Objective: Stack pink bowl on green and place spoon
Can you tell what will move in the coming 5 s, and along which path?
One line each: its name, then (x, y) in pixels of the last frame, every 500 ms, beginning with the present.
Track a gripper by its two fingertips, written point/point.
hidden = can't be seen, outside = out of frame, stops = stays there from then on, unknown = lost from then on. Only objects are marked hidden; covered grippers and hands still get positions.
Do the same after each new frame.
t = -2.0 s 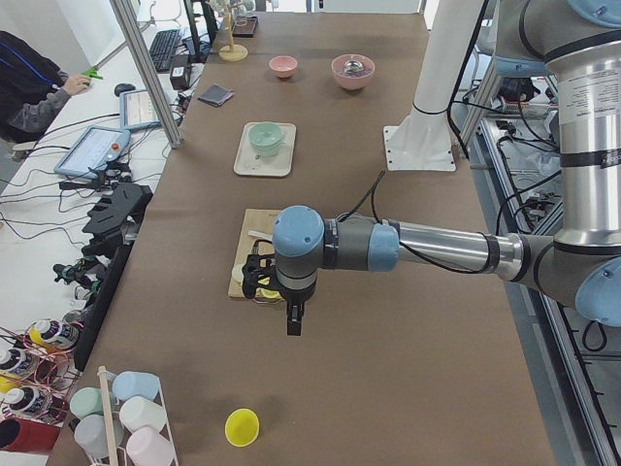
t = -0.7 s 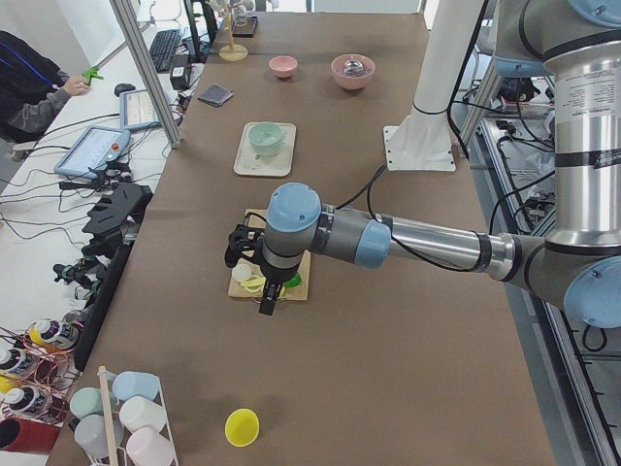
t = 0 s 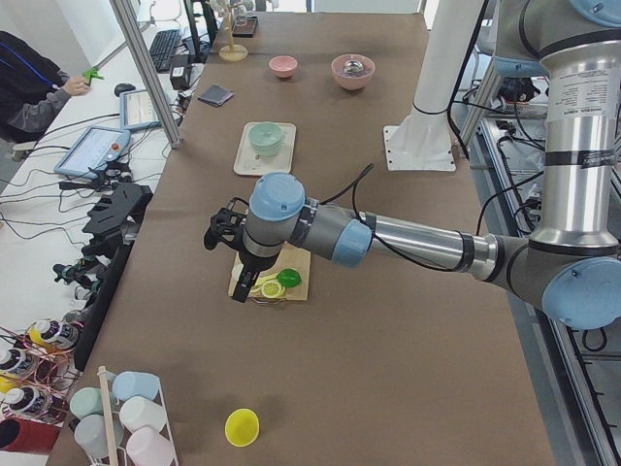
small pink bowl: (283, 66) (283, 66) (283, 66) (283, 66) (283, 66) (283, 66) (282, 66) (276, 67) (270, 68) (259, 81) (260, 103)
robot's left gripper: (242, 296)/(257, 264) (238, 282)/(256, 252) (228, 269)/(248, 241) stops
robot's right gripper: outside outside (306, 13)/(301, 6) (301, 32)/(300, 26) (290, 50)/(291, 44) (287, 60)/(288, 55) (289, 63)/(289, 59) (288, 63)/(288, 62) (272, 62)/(272, 62) (260, 73)/(260, 73) (261, 95)/(261, 95)

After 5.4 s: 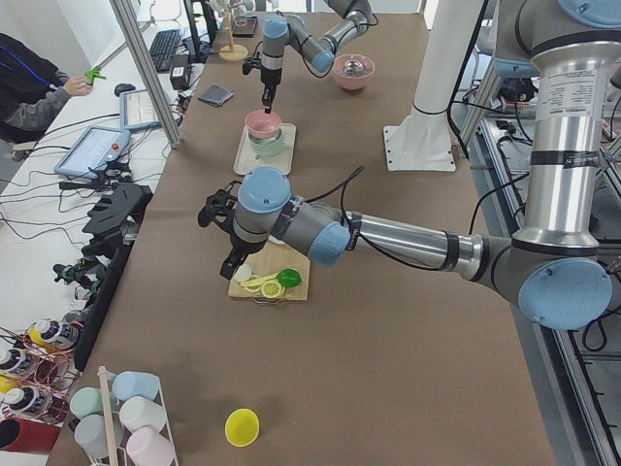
robot's left gripper: (231, 272)/(251, 244) (232, 272)/(252, 244) (232, 272)/(252, 244) (232, 272)/(252, 244) (232, 272)/(252, 244) (232, 273)/(252, 245) (237, 268)/(254, 240) (248, 252)/(259, 226) (254, 239)/(261, 216) (252, 242)/(259, 222) (255, 240)/(260, 229)
robot's right gripper: (267, 112)/(267, 112) (267, 119)/(267, 119) (270, 123)/(270, 122) (269, 123)/(269, 122) (269, 122)/(269, 122) (266, 123)/(268, 119) (261, 116)/(264, 104) (257, 87)/(258, 76) (260, 52)/(259, 42) (278, 24)/(276, 15) (285, 15)/(283, 6)

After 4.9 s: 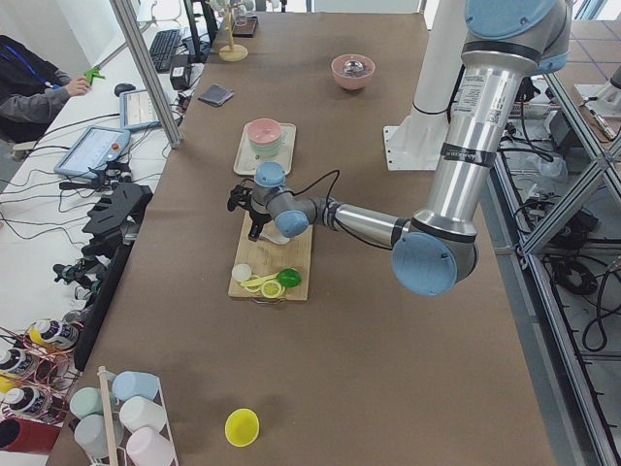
white spoon: (271, 237) (271, 237) (271, 237) (271, 231) (269, 202) (268, 154) (270, 140) (273, 125) (269, 124) (265, 122) (261, 124)
robot's left gripper: (254, 240)/(260, 227) (257, 238)/(260, 232) (260, 237)/(262, 232) (260, 233)/(262, 230) (256, 204)/(257, 200) (256, 155)/(257, 151) (258, 129)/(259, 125) (263, 129)/(263, 125) (262, 127)/(263, 124) (256, 122)/(256, 119) (252, 127)/(252, 124)
robot's right gripper: (284, 16)/(283, 6) (287, 15)/(285, 6) (287, 15)/(286, 6) (287, 16)/(286, 6) (294, 18)/(293, 8) (299, 11)/(297, 2) stops

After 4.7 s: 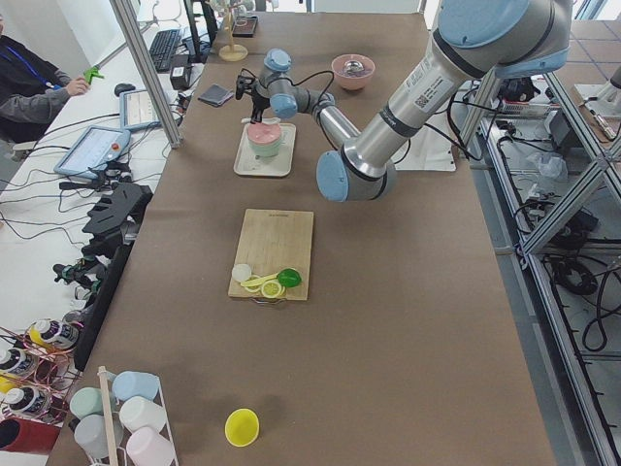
white spoon: (263, 121) (260, 126) (257, 130) (255, 132) hidden hidden hidden (255, 132) stops
robot's left gripper: (253, 124)/(253, 121) (251, 129)/(252, 126) (251, 132)/(252, 121) (246, 134)/(250, 116) (224, 169)/(236, 152) (213, 249)/(233, 227) (237, 342)/(252, 311) (256, 386)/(266, 349) (265, 359)/(270, 322) (275, 345)/(279, 309) (275, 340)/(280, 304)
robot's right gripper: (302, 7)/outside (302, 7)/outside (302, 7)/outside (303, 8)/outside (308, 10)/(306, 1) (314, 13)/(312, 4) stops

